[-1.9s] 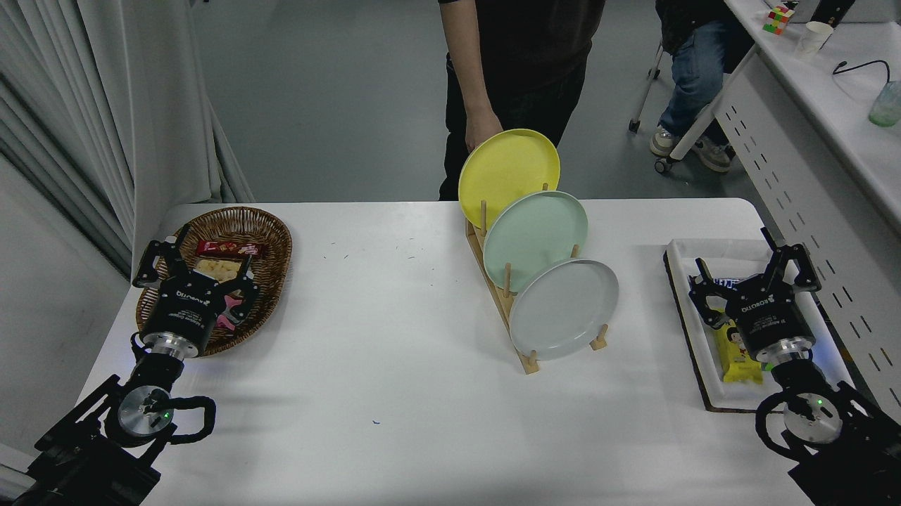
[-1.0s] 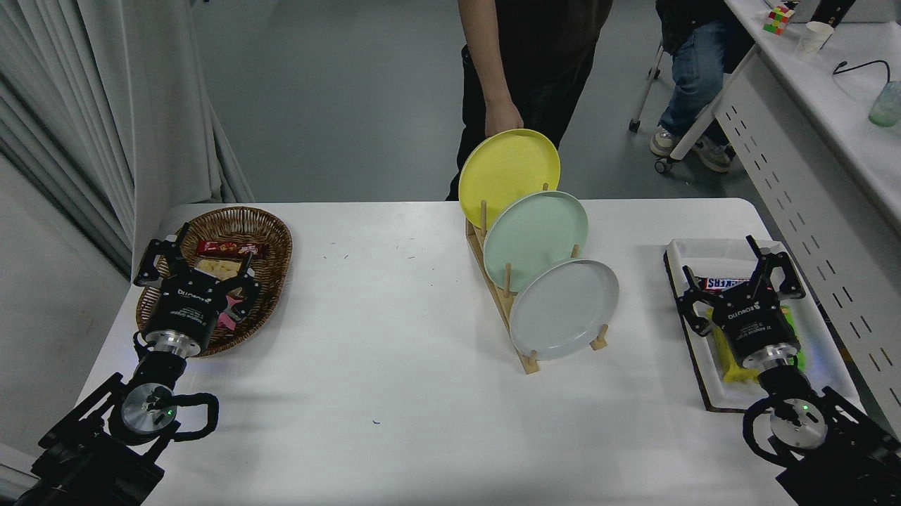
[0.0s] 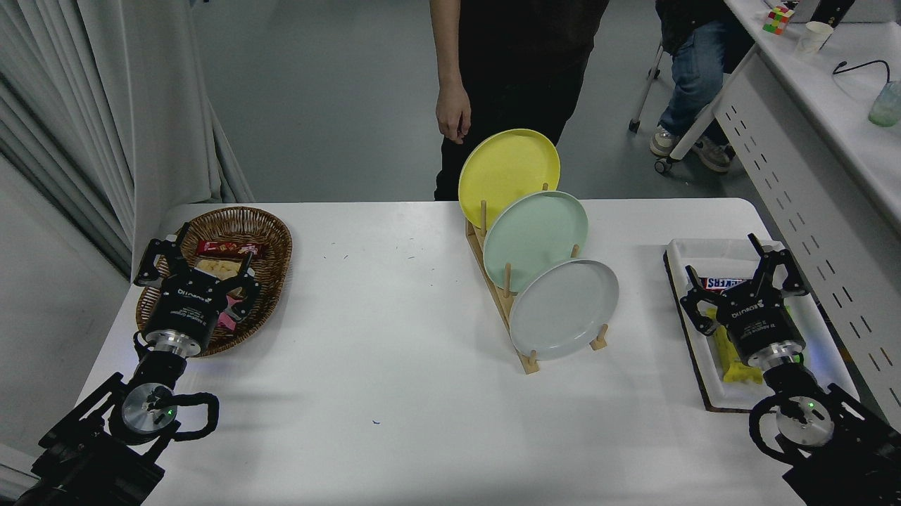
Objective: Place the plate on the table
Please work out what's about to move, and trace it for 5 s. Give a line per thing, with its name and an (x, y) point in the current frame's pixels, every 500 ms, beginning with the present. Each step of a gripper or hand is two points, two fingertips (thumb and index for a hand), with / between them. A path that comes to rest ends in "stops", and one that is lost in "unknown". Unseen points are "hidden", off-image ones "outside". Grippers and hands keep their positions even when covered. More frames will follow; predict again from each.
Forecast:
human hand on the left: (466, 129)/(460, 142) (475, 138)/(467, 153) (496, 137)/(487, 152) (506, 132)/(496, 146) (476, 125)/(468, 141) (437, 79)/(434, 92) outside outside outside outside outside
robot's right gripper: (752, 234)/(694, 262) (750, 239)/(695, 270) (759, 229)/(704, 262) (755, 223)/(706, 263) (751, 219)/(709, 265) (714, 214)/(688, 267) (683, 213)/(671, 270) (651, 227)/(654, 284) (635, 228)/(642, 286) (610, 226)/(621, 284) (588, 220)/(602, 277)

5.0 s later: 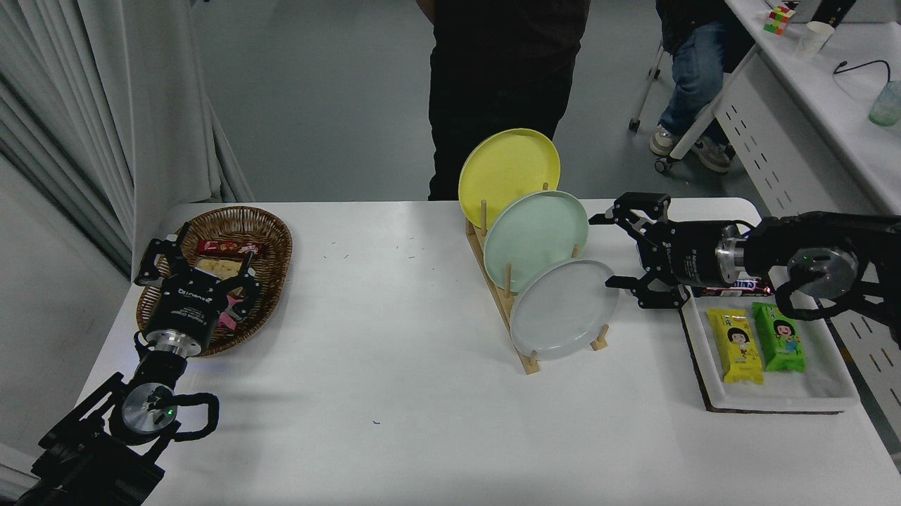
robot's right gripper: (588, 220)/(602, 277) (585, 232)/(600, 289) (585, 223)/(598, 280) (569, 227)/(583, 283) (566, 234)/(580, 290) (565, 219)/(576, 276) (563, 218)/(573, 276) (561, 229)/(569, 274) (558, 229)/(567, 278) (559, 234)/(565, 272) (557, 234)/(563, 271)

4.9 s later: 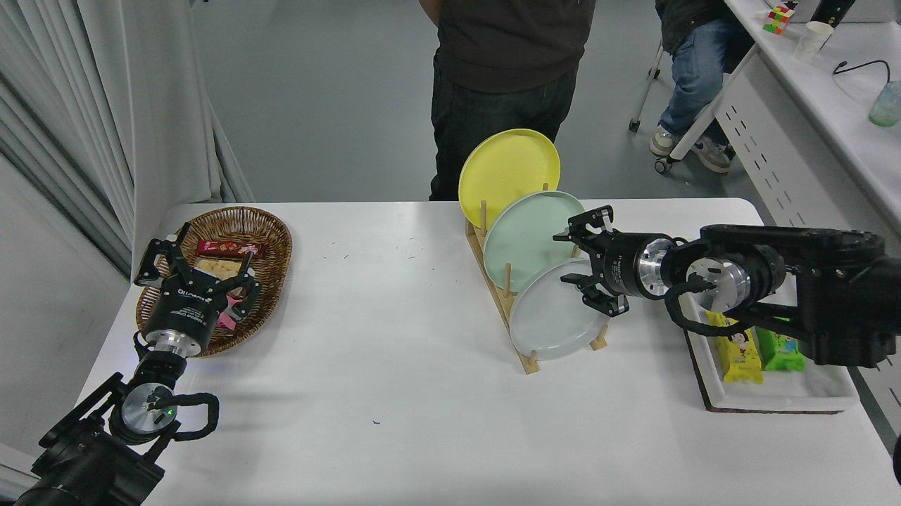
robot's right gripper: (557, 234)/(563, 271) (557, 235)/(563, 270) (560, 240)/(565, 271) (561, 244)/(565, 269) (560, 245)/(564, 268) (561, 247)/(564, 269) (563, 248)/(565, 270) (562, 249)/(564, 269) stops

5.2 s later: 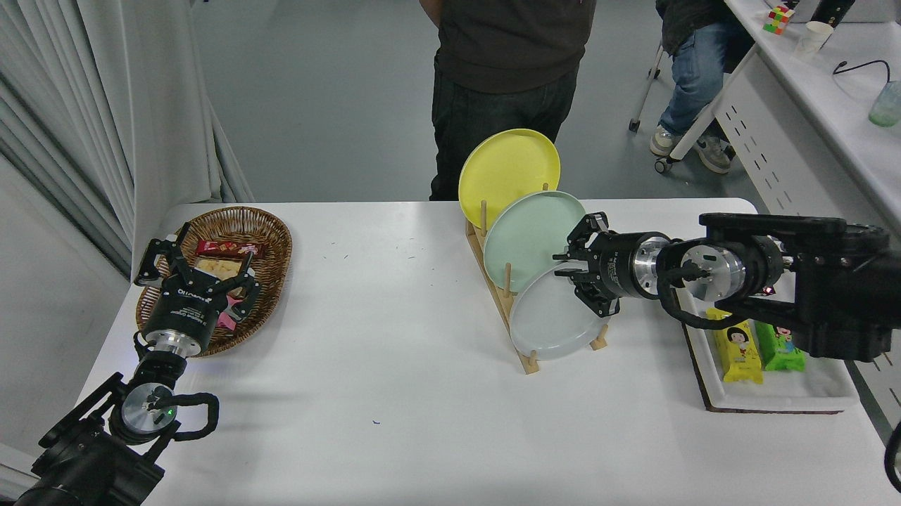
grey plate: (565, 309) (565, 309) (565, 309) (565, 309) (563, 309) (562, 309) (556, 309) (554, 307) (549, 300) (535, 280) (518, 263)
robot's right gripper: (557, 253)/(558, 267) (556, 254)/(557, 265) (557, 254)/(558, 263) (557, 255)/(558, 262) (557, 255)/(558, 261) (557, 256)/(557, 261) (555, 254)/(555, 258) (554, 249)/(554, 250) (549, 243)/(549, 245) (535, 216)/(535, 216) (517, 196)/(517, 196)

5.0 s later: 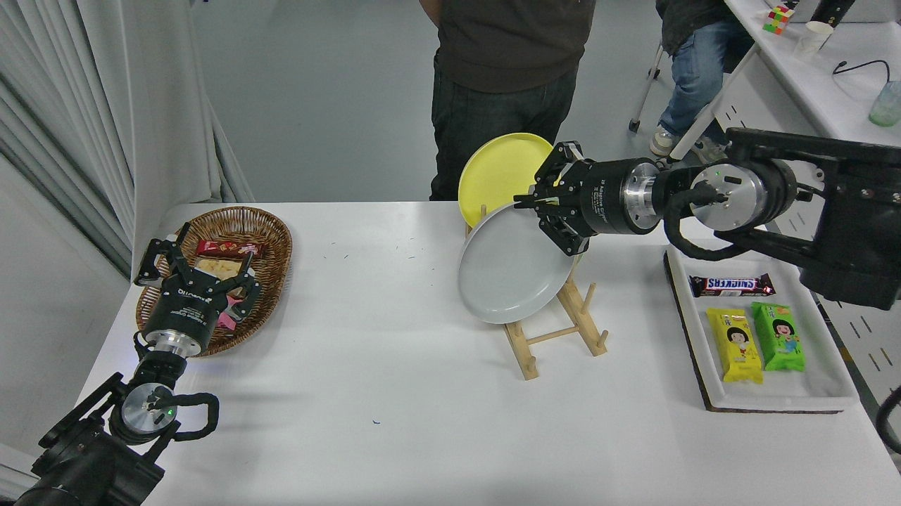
grey plate: (518, 263) (504, 252) (484, 219) (473, 185) (469, 162) (472, 156) (472, 160) (474, 184) (470, 226) (461, 274) (453, 318)
robot's right gripper: (517, 195)/(517, 195) (502, 179)/(502, 179) (487, 144)/(487, 144) (478, 105)/(478, 105) (474, 76)/(474, 76) (475, 67)/(475, 67) (475, 70)/(475, 70) (477, 97)/(477, 97) (468, 134)/(468, 134) (451, 190)/(451, 190) (442, 239)/(442, 239)

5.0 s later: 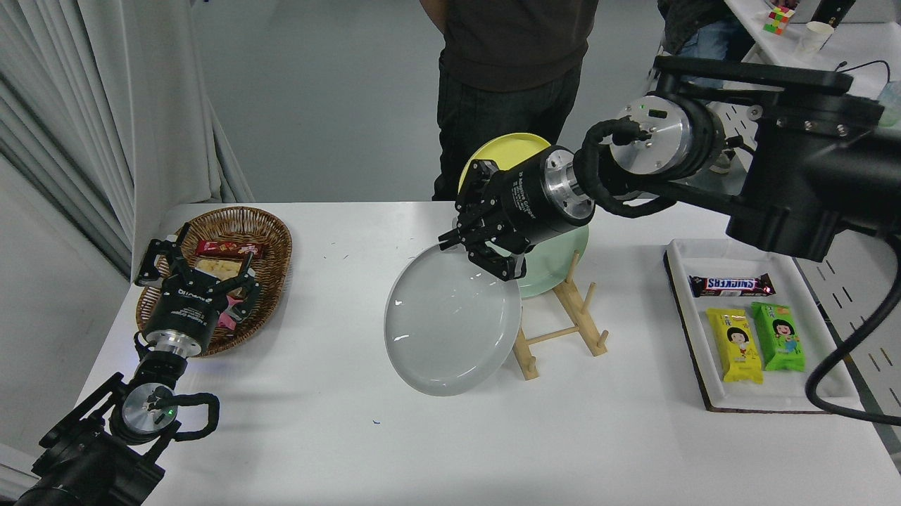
grey plate: (453, 318) (449, 344) (450, 351) (458, 360) (456, 384) (453, 403) (455, 397) (456, 393) (463, 403) (456, 419) (446, 427)
robot's right gripper: (442, 238)/(442, 238) (441, 267)/(441, 267) (445, 277)/(445, 277) (450, 285)/(450, 285) (455, 316)/(455, 316) (455, 339)/(455, 339) (463, 325)/(463, 325) (470, 326)/(470, 326) (481, 340)/(481, 340) (477, 355)/(477, 355) (469, 366)/(469, 366)

